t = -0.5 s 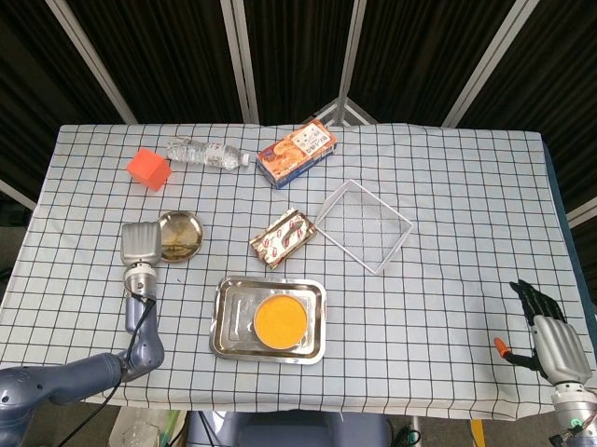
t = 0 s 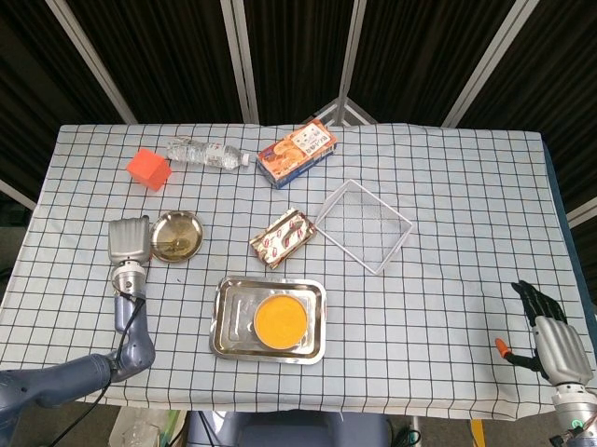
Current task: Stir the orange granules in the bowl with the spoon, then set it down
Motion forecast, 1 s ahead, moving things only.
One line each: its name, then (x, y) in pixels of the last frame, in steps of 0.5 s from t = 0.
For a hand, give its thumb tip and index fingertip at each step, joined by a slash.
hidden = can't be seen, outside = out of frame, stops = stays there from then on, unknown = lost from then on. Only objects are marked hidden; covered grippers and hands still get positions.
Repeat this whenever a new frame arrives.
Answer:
left hand: (146, 248)/(145, 223) (148, 257)/(141, 208) (120, 303)/(117, 237)
right hand: (497, 339)/(512, 283) (499, 338)/(514, 281) (510, 329)/(521, 273)

